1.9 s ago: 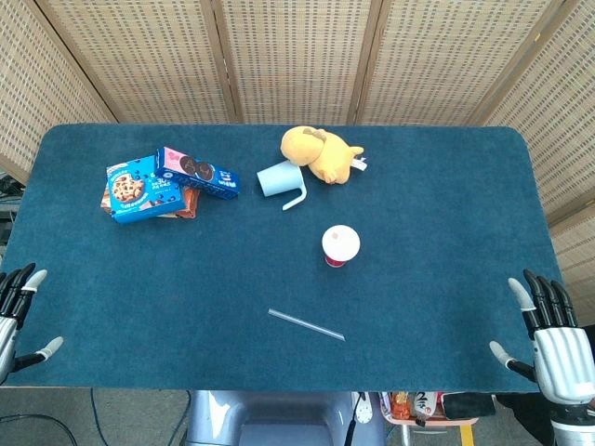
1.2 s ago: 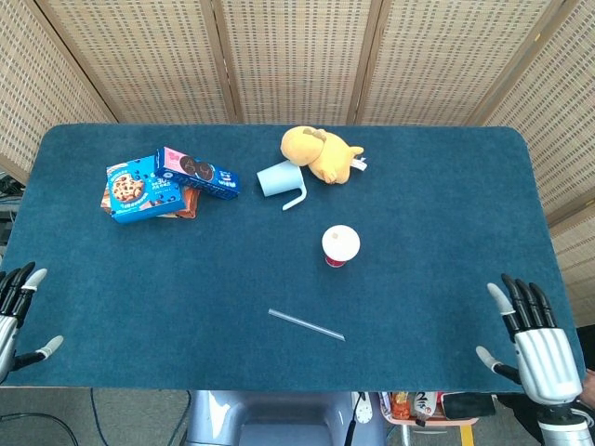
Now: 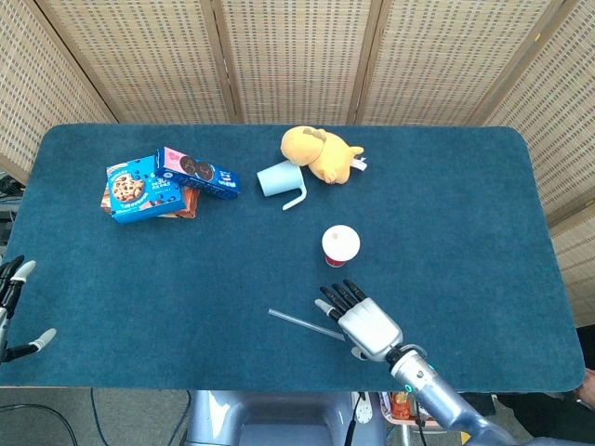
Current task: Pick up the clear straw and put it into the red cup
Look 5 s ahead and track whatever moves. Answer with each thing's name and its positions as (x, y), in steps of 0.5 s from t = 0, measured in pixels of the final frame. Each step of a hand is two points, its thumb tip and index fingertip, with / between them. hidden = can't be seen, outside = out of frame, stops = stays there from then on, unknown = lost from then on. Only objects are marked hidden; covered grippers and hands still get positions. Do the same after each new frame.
clear straw: (307, 324) (307, 324) (307, 324) (307, 324) (307, 324) (307, 324) (307, 324) (307, 324) (307, 324) (309, 320) (298, 314)
right robot hand: (353, 349)/(316, 301) (324, 345)/(288, 296) (307, 335)/(287, 296) (305, 321)/(292, 286) (299, 326)/(290, 292) (293, 326)/(288, 294) (289, 324)/(286, 299) (287, 322)/(286, 306) (289, 321)/(287, 309) (291, 321)/(287, 309) (281, 318)/(275, 307)

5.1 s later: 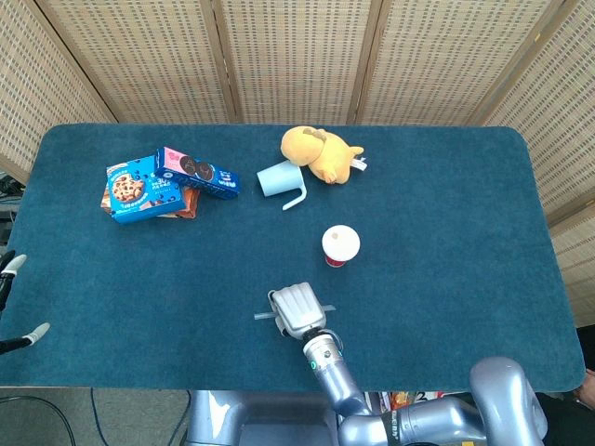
clear straw: (295, 312) (284, 297) (312, 242) (351, 203) (334, 202) (321, 204) (306, 205) (312, 209) (317, 211) stops
left robot hand: (48, 324)/(25, 256) (51, 325)/(29, 256) (52, 325)/(30, 257) (52, 323)/(30, 256) (54, 321)/(30, 253) (52, 319)/(28, 250) (47, 316)/(22, 245) (42, 317)/(15, 246) stops
right robot hand: (278, 318)/(272, 307) (271, 303)/(267, 293) (302, 242)/(300, 230) (346, 199)/(348, 188) (328, 198)/(331, 187) (314, 199)/(316, 188) (298, 200)/(299, 188) (303, 203)/(304, 192) (308, 205)/(308, 194) (306, 207)/(307, 195) (308, 209)/(307, 198)

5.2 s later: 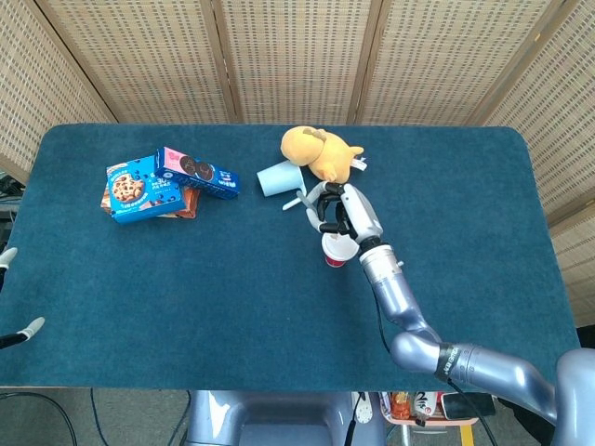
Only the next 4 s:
clear straw: (317, 216) (319, 220) (323, 229) (327, 235) (330, 241) stops
left robot hand: (44, 319)/(16, 249) (44, 320)/(19, 249) (47, 321)/(23, 251) (48, 321)/(24, 252) (50, 322)/(27, 253) (52, 322)/(28, 254) (51, 322)/(28, 254) (47, 322)/(21, 254) (43, 321)/(12, 253)
right robot hand: (309, 210)/(308, 200) (312, 215)/(311, 205) (317, 224)/(316, 213) (323, 230)/(322, 219) (326, 237)/(327, 226) (327, 242)/(335, 233) (328, 240)/(338, 229) (355, 239)/(358, 217) (438, 273)/(434, 214)

